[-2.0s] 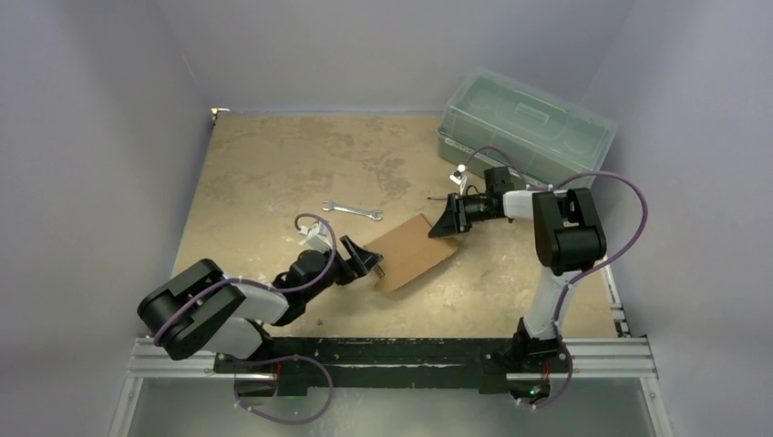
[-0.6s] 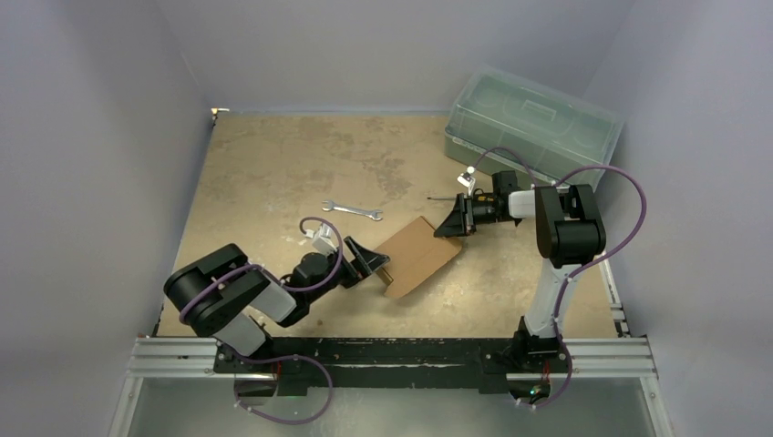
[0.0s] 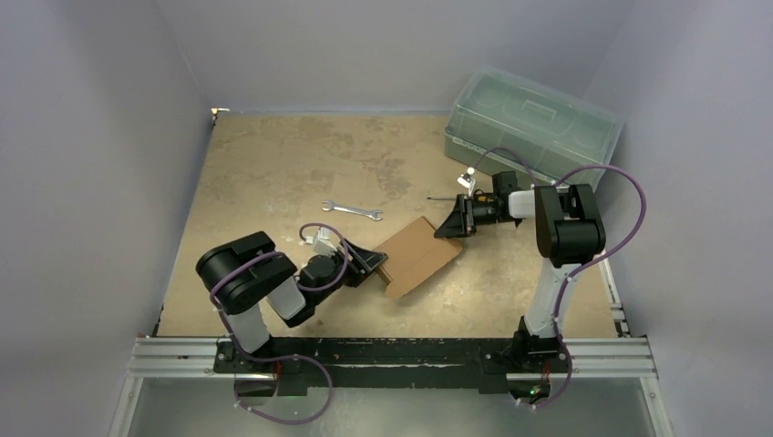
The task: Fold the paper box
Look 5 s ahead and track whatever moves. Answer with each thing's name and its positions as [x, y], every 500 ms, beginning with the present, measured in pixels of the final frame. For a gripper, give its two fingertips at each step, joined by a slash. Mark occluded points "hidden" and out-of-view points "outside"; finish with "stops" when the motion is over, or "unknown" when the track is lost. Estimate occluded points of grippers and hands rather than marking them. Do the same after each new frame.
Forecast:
brown cardboard box: [417, 257] [412, 251] [409, 247] [407, 243] [406, 240] [408, 237] [410, 235] [407, 235] [405, 225] [412, 225] [418, 228]
robot's left gripper: [379, 263]/[386, 254] [374, 257]/[380, 250] [367, 255]/[373, 247] [374, 253]/[379, 242] [377, 254]/[380, 240] [378, 253]/[379, 238] [378, 253]/[378, 238] [371, 258]/[370, 236] [326, 224]/[341, 222] [347, 221]/[367, 239] [380, 236]/[396, 258]
robot's right gripper: [435, 233]/[438, 235] [440, 223]/[445, 220] [454, 218]/[460, 183] [432, 260]/[418, 220] [427, 268]/[409, 234] [418, 262]/[404, 232] [411, 247]/[405, 230] [408, 249]/[405, 234] [407, 244]/[406, 226] [421, 224]/[423, 211] [419, 231]/[418, 224]

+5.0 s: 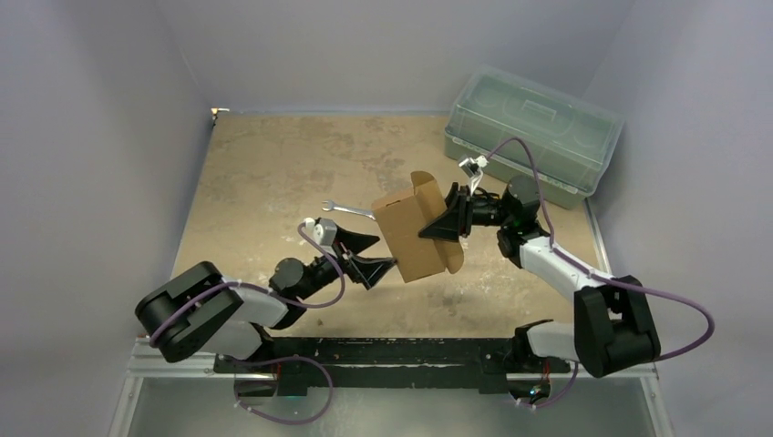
brown cardboard box: [418, 228] [419, 231] [417, 243] [415, 254] [415, 258] [417, 258] [419, 257] [419, 257] [412, 259] [400, 260] [397, 260]
robot's left gripper: [381, 237]/[396, 258] [378, 235]/[394, 251] [359, 222]/[378, 223] [365, 252]/[383, 249] [374, 254]/[393, 251] [380, 251]/[400, 248] [382, 250]/[403, 248] [383, 250]/[404, 249] [381, 249]/[401, 248] [371, 242]/[391, 246] [369, 239]/[389, 245]
robot's right gripper: [419, 231]/[418, 224] [418, 229]/[419, 225] [413, 244]/[417, 245] [410, 252]/[416, 255] [409, 250]/[418, 253] [413, 246]/[426, 247] [420, 225]/[441, 215] [431, 235]/[432, 234] [418, 249]/[418, 248] [411, 262]/[412, 261] [429, 280]/[422, 241]

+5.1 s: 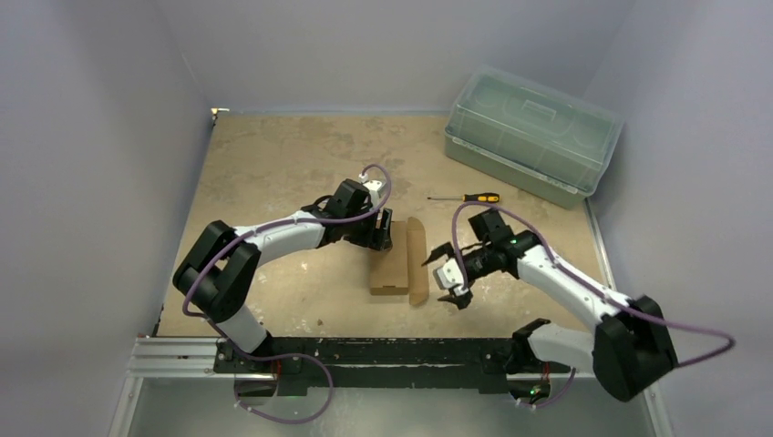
robot's right gripper: [437, 298]/[422, 266] [427, 309]/[415, 294] [422, 303]/[415, 295] [419, 297]/[418, 296] [417, 293]/[417, 293] [420, 295]/[418, 291] [420, 296]/[416, 288] [417, 298]/[413, 291] stops

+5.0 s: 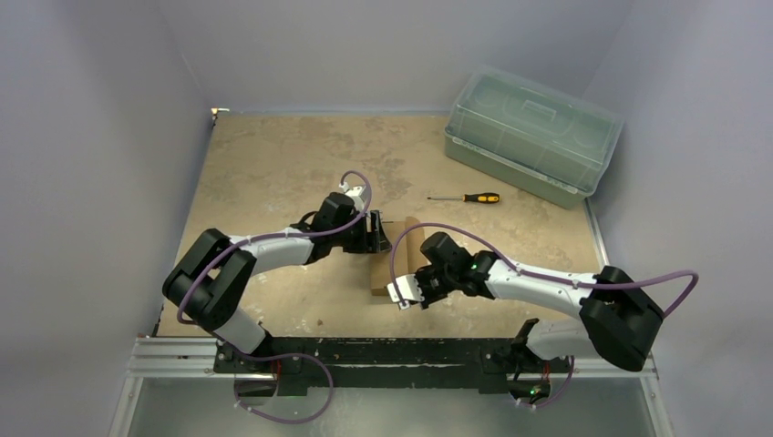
robot's left gripper: [371, 246]/[390, 247] [371, 247]/[390, 247] [372, 248]/[390, 247] [371, 250]/[390, 248] [371, 253]/[390, 248] [370, 255]/[390, 249] [365, 257]/[385, 252] [370, 271]/[385, 268] [375, 272]/[385, 270] stops

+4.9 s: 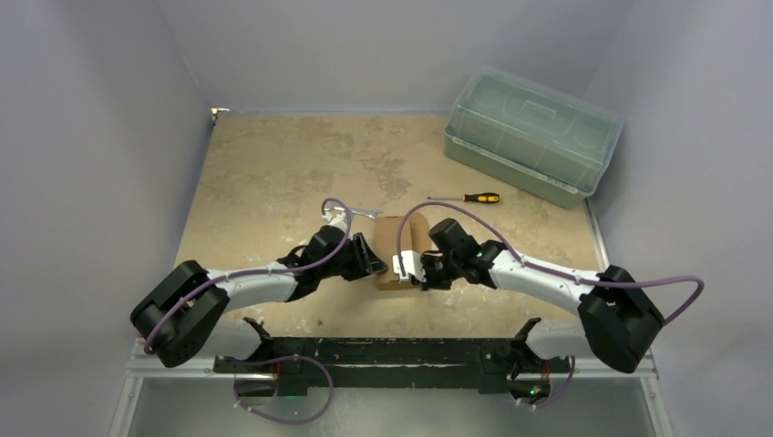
robot's right gripper: [419, 283]/[419, 283] [419, 283]/[419, 283] [420, 281]/[420, 281] [419, 282]/[419, 282] [417, 283]/[417, 282] [417, 281]/[418, 272] [428, 288]/[426, 276] [426, 281]/[426, 281] [422, 286]/[422, 286] [418, 288]/[417, 284] [441, 233]/[442, 230]

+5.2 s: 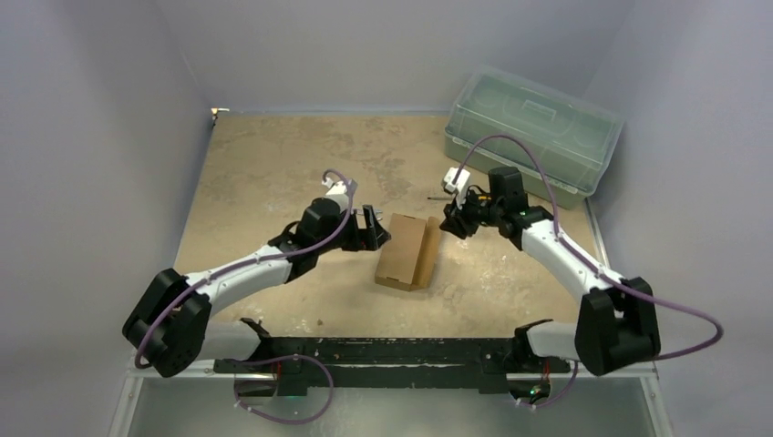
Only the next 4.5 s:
robot's left gripper: [364, 235]/[389, 236] [376, 229]/[400, 236] [373, 225]/[395, 231] [360, 263]/[361, 263] [378, 284]/[379, 284] [363, 265]/[364, 265] [354, 235]/[355, 235] [333, 226]/[354, 225] [393, 285]/[410, 312] [402, 275]/[419, 303]
robot's right gripper: [441, 226]/[447, 215] [436, 221]/[448, 207] [449, 201]/[451, 199] [432, 202]/[432, 201] [432, 215]/[432, 214] [432, 230]/[432, 230] [427, 266]/[427, 266] [428, 241]/[432, 220] [418, 224]/[427, 211] [418, 234]/[428, 229]

